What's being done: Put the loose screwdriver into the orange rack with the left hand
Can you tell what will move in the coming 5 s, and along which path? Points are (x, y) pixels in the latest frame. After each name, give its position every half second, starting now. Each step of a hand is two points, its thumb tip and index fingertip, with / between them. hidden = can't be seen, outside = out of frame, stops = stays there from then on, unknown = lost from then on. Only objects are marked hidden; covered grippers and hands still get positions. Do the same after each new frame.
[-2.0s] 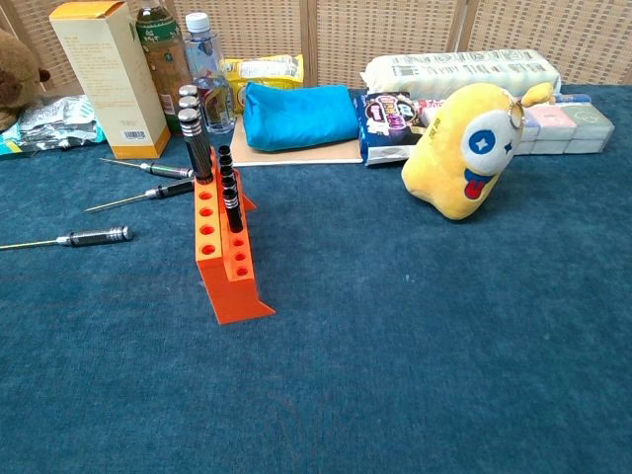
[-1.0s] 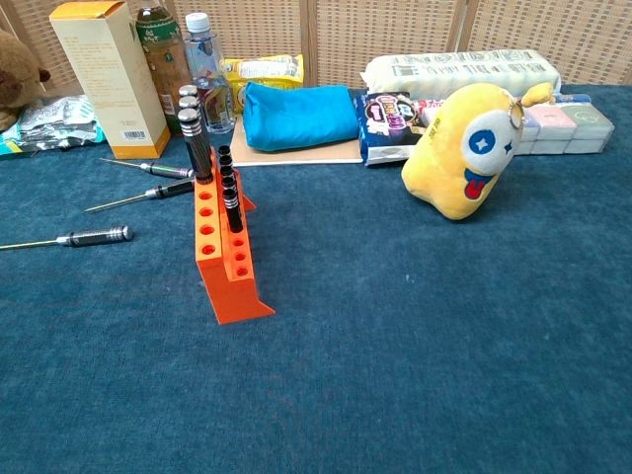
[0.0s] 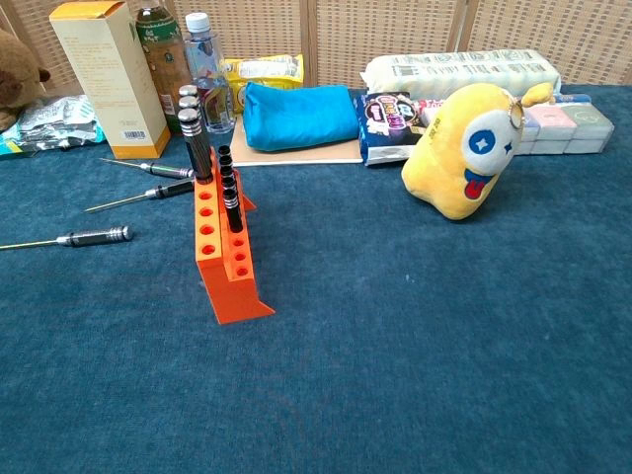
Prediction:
left robot hand: outside outside (19, 229)/(62, 161) (29, 229)/(70, 160) (50, 233)/(88, 171) (79, 241)/(112, 193) (98, 240)/(126, 207) (105, 242)/(129, 218) (109, 246)/(132, 224) (106, 247)/(128, 229) (100, 254)/(121, 229)

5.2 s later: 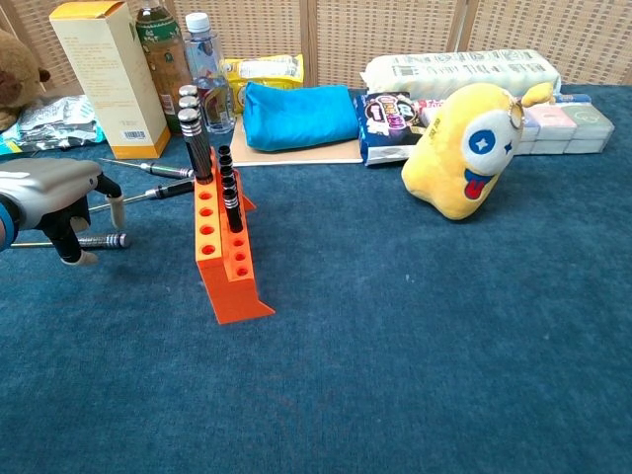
black-handled screwdriver: (69, 243) (69, 243) (69, 243) (69, 243) (69, 244) (68, 240) (67, 232) (54, 196) (48, 184) (43, 151) (87, 100)
left robot hand: (97, 259)/(120, 228) (90, 255)/(117, 222) (106, 248)/(128, 222) (108, 250)/(129, 229) (112, 250)/(130, 236) (110, 246)/(127, 235) (105, 237)/(122, 227) (56, 184)/(77, 172) (9, 141)/(30, 129) (0, 102)/(7, 85) (32, 34)/(48, 25)

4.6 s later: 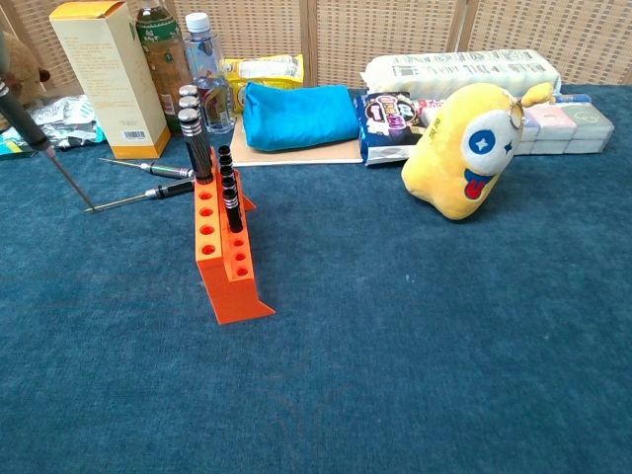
black-handled screwdriver: (41, 143) (98, 89) (151, 65) (150, 71) (125, 76) (121, 93) (129, 92) (142, 91) (160, 95) (165, 94) (171, 98)
left robot hand: (0, 95)/(3, 76) (39, 19)/(60, 13) (88, 1)/(118, 0) (87, 0)/(115, 0) (65, 0)/(92, 0) (56, 3)/(83, 0) (70, 6)/(97, 0) (89, 15)/(117, 0) (111, 22)/(138, 4) (118, 23)/(145, 8) (125, 28)/(152, 13)

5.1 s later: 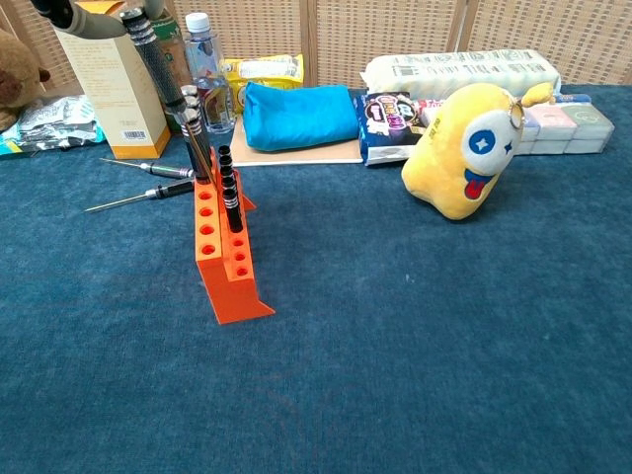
black-handled screwdriver: (173, 99) (163, 97) (169, 98) (171, 98) (173, 86) (165, 84) (157, 92) (160, 96) (158, 100) (160, 104) (168, 123)
left robot hand: (126, 29)/(153, 14) (116, 25)/(142, 10) (122, 26)/(150, 12) (127, 27)/(154, 15) (119, 13)/(146, 3) (111, 11)/(138, 0) (105, 21)/(133, 6) (109, 25)/(136, 11) (109, 30)/(137, 17) (113, 36)/(140, 24) (115, 39)/(145, 24)

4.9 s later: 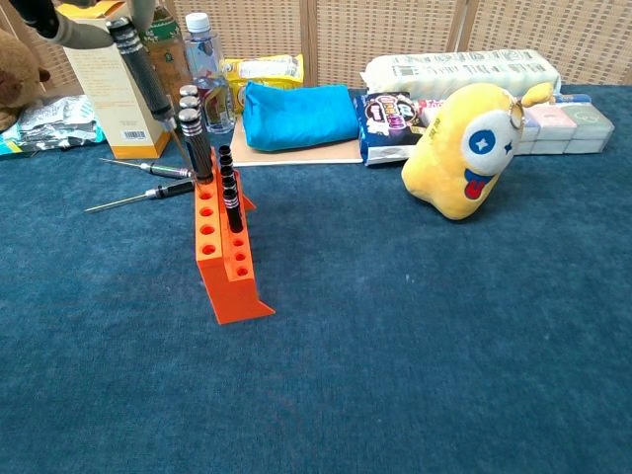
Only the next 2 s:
black-handled screwdriver: (159, 107) (202, 190) stops
left robot hand: (114, 39)/(141, 30) (122, 37)/(158, 0) (96, 39)/(121, 0) outside outside

